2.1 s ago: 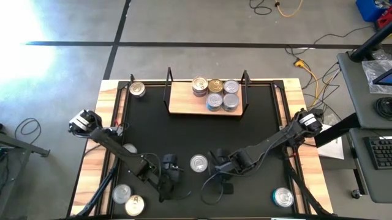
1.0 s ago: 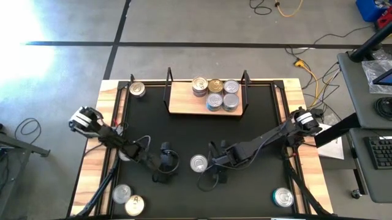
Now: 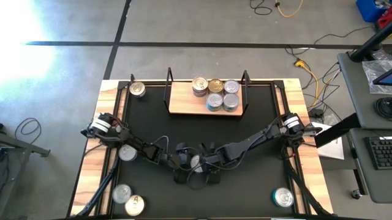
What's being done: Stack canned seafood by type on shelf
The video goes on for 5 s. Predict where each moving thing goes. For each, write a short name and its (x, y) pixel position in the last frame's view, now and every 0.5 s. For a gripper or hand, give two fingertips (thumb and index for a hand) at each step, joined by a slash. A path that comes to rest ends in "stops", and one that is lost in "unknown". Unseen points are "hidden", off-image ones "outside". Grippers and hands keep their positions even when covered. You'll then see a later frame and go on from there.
silver pull-tab can: (198, 163) (200, 163) (198, 160) (193, 151) (190, 134) (191, 111) (193, 109) (194, 108) (196, 106) (197, 105) (199, 104)
left gripper: (197, 152)/(193, 173) (202, 154)/(198, 172) (200, 151)/(196, 168) (196, 143)/(192, 160) (192, 126)/(190, 143) (190, 104)/(194, 119) (192, 102)/(197, 117) (193, 101)/(198, 116) (191, 105)/(197, 121) (189, 109)/(196, 126) (181, 115)/(189, 134)
right gripper: (201, 145)/(203, 169) (200, 145)/(202, 168) (200, 142)/(202, 165) (200, 137)/(202, 160) (200, 126)/(201, 147) (199, 108)/(201, 126) (198, 102)/(199, 119) (198, 98)/(198, 115) stops

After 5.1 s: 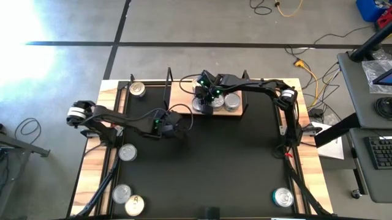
silver can with blue label: (282, 197) (282, 197) (282, 197) (282, 197) hidden (254, 185) (229, 171) (224, 167) stops
left gripper: (179, 116)/(187, 136) (176, 125)/(181, 146) (174, 139)/(176, 161) (166, 152)/(166, 173) (163, 156)/(161, 177) (165, 160)/(161, 181) (160, 165)/(156, 186) (160, 167)/(154, 188) (166, 166)/(160, 187) (170, 162)/(166, 184) (172, 159)/(170, 181)
right gripper: (199, 97)/(200, 112) (201, 92)/(201, 111) (217, 121)/(220, 141) (241, 167)/(250, 187) (274, 190)/(287, 206) (249, 178)/(259, 193) (225, 163)/(232, 180) (221, 157)/(228, 176) (229, 153)/(236, 174) (237, 149)/(242, 171) (232, 149)/(238, 171)

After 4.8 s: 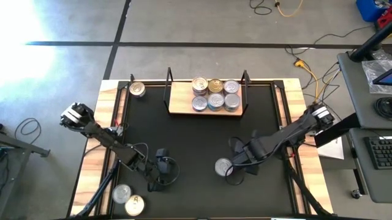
silver can with blue label: (224, 167) (224, 167) (220, 166) (217, 165) (217, 163) (217, 163) (217, 163) (212, 158) (198, 145) (188, 133) (183, 121)
left gripper: (170, 159)/(167, 182) (175, 157)/(173, 180) (198, 159)/(194, 181) (209, 157)/(205, 178) (218, 154)/(211, 174) (220, 155)/(213, 173) (220, 155)/(214, 172) (215, 151)/(209, 167) (202, 137)/(197, 154) (191, 125)/(189, 141) (183, 114)/(186, 129)
right gripper: (236, 147)/(241, 169) (227, 152)/(232, 174) (217, 155)/(223, 175) (214, 155)/(219, 175) (213, 155)/(218, 175) (213, 154)/(218, 175) (212, 153)/(218, 175) (212, 148)/(217, 170) (212, 137)/(214, 159) (207, 125)/(209, 147) (197, 113)/(198, 132)

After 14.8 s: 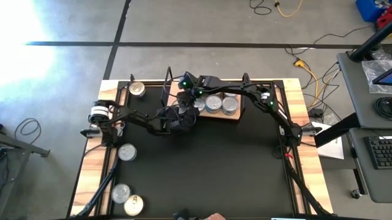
silver can with blue label: (181, 108) (181, 108) (181, 109) (181, 108) (183, 107) (181, 105) (181, 96) (181, 91) stops
left gripper: (178, 102)/(190, 114) (176, 104)/(190, 114) (174, 106)/(189, 114) (175, 105)/(190, 114) (173, 109)/(189, 121) (171, 117)/(185, 132) (175, 120)/(186, 138) (177, 121)/(188, 140) (171, 115)/(180, 134) (156, 104)/(161, 123) (144, 93)/(149, 111)
right gripper: (181, 99)/(182, 116) (181, 100)/(182, 116) (181, 100)/(182, 116) (182, 100)/(182, 115) (183, 99)/(183, 114) (181, 98)/(181, 113) (181, 89)/(181, 104) (182, 84)/(181, 99) (191, 77)/(189, 93) (196, 75)/(193, 90) (196, 74)/(192, 90)
human hand: (204, 219)/(209, 217) (205, 219)/(210, 217) (206, 219)/(211, 217) (207, 219)/(212, 217) (208, 219)/(213, 216) (203, 219)/(198, 218) (204, 218)/(199, 211) (204, 218)/(198, 209) outside outside outside

